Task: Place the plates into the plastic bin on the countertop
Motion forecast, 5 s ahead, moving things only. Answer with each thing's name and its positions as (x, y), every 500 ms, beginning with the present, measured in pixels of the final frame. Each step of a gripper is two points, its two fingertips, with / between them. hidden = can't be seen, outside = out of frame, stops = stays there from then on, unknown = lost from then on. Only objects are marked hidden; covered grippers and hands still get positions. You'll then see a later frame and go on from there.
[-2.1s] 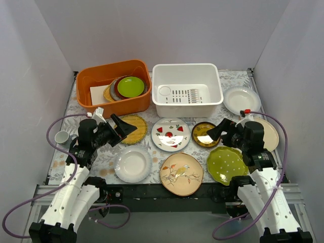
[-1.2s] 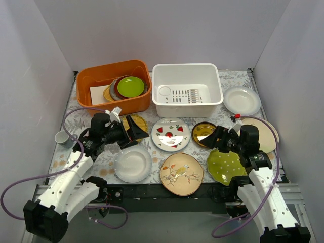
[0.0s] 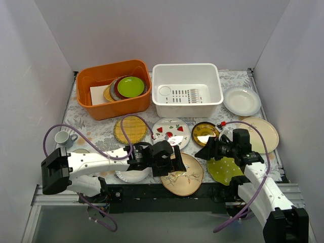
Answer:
tan plate with bird pattern: (182, 174) (182, 174) (182, 174) (181, 174) (181, 175) (180, 174) (181, 174) (183, 173) (184, 172) (184, 168) (185, 162)
robot's left gripper: (168, 173)/(185, 169) (167, 183)/(186, 182) (162, 189)/(182, 190) (159, 190)/(178, 191) (164, 190)/(182, 190) (164, 190)/(182, 190) (164, 190)/(183, 190) (164, 190)/(183, 191) (168, 187)/(188, 189) (165, 177)/(184, 178) (154, 173)/(174, 174)
robot's right gripper: (195, 155)/(202, 154) (191, 159)/(198, 158) (189, 161)/(196, 160) (188, 161)/(193, 160) (187, 162)/(190, 161) (187, 159)/(188, 159) (189, 158)/(190, 158) (191, 158)/(191, 158) (193, 157)/(194, 157) (195, 154)/(196, 154) (197, 149)/(197, 149)

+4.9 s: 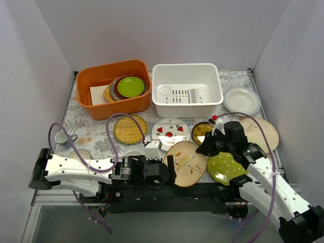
tan plate with bird pattern: (185, 164) (189, 147) (187, 127) (185, 108) (191, 94) (188, 88) (187, 86) (186, 86) (186, 90) (183, 96) (180, 99)
robot's left gripper: (156, 173)/(176, 174) (145, 173)/(165, 175) (141, 176)/(161, 178) (143, 179)/(163, 182) (145, 181)/(165, 185) (149, 183)/(169, 186) (155, 186)/(175, 189) (160, 187)/(180, 190) stops
robot's right gripper: (196, 150)/(197, 150) (202, 134)/(202, 134) (198, 117)/(199, 117) (198, 94)/(198, 94) (206, 82)/(206, 82) (201, 77)/(202, 78) (201, 76)/(201, 76) (201, 77)/(201, 77) (200, 83)/(200, 84) (196, 88)/(197, 88) (194, 94)/(195, 94)

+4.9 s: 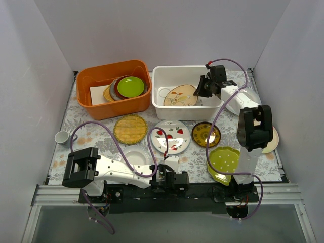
robot's left gripper: (162, 188)/(181, 191) (161, 188)/(181, 191) (159, 187)/(178, 190) (158, 187)/(178, 190) (158, 185)/(178, 188) (157, 182)/(177, 185) (153, 176)/(173, 179) (155, 170)/(175, 171) (156, 165)/(176, 164) (155, 167)/(174, 166) (154, 167)/(174, 166)
robot's right gripper: (194, 94)/(195, 94) (192, 96)/(193, 96) (190, 97)/(194, 97) (188, 92)/(197, 93) (190, 77)/(202, 78) (195, 78)/(208, 78) (199, 105)/(211, 105) (198, 132)/(208, 132) (195, 148)/(202, 151) (191, 148)/(197, 152) (190, 148)/(194, 151)

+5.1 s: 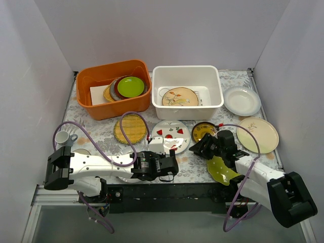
white plate with watermelon pattern: (171, 137) (171, 137) (170, 137) (170, 139) (171, 142) (175, 148) (177, 149) (179, 150) (181, 151) stops
robot's left gripper: (153, 167)/(173, 166) (151, 168)/(171, 167) (149, 168)/(169, 168) (148, 168)/(168, 168) (147, 169)/(167, 168) (148, 169)/(167, 169) (149, 169)/(168, 168) (150, 169)/(169, 168) (161, 170)/(180, 169) (176, 173)/(193, 172) (169, 169)/(186, 168)
robot's right gripper: (190, 148)/(194, 151) (186, 147)/(190, 150) (182, 148)/(184, 149) (183, 148)/(183, 149) (185, 151)/(186, 151) (192, 154)/(192, 154) (196, 153)/(196, 153) (198, 151)/(198, 151) (200, 152)/(200, 152) (200, 152)/(200, 153) (200, 157)/(200, 157)

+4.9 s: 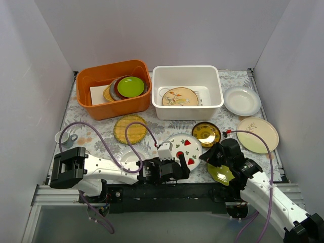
white plate with watermelon pattern: (182, 153) (182, 153) (182, 153) (183, 152) (184, 148) (184, 147) stops
small yellow plate with brown rim: (206, 135) (206, 135) (206, 135) (206, 135) (215, 133) (218, 131) stops
robot's left gripper: (171, 171)/(189, 170) (162, 164)/(172, 164) (165, 166)/(169, 166) (168, 167)/(168, 167) (175, 169)/(176, 168) (179, 168)/(180, 168) (174, 173)/(175, 173) (168, 157)/(169, 156) (166, 148)/(167, 148) (167, 152)/(168, 152) (170, 154)/(171, 154)

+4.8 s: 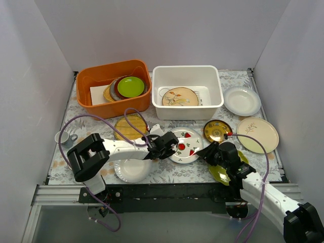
white plate with watermelon pattern: (183, 145) (181, 146) (182, 149) (183, 149) (185, 147) (185, 144) (183, 141) (182, 138) stops
robot's left gripper: (170, 154)/(171, 153) (170, 156)/(171, 155) (162, 157)/(173, 153) (160, 159)/(174, 153) (160, 161)/(175, 155) (158, 161)/(174, 156) (160, 157)/(174, 150) (165, 155)/(177, 149) (172, 148)/(175, 146) (173, 147)/(174, 147) (171, 149)/(172, 148)
robot's right gripper: (197, 152)/(200, 155) (199, 152)/(199, 152) (200, 154)/(200, 154) (201, 153)/(201, 153) (203, 149)/(203, 149) (203, 146)/(203, 146) (203, 143)/(203, 143) (202, 140)/(202, 140) (203, 142)/(203, 142) (199, 146)/(202, 149) (194, 147)/(198, 151)

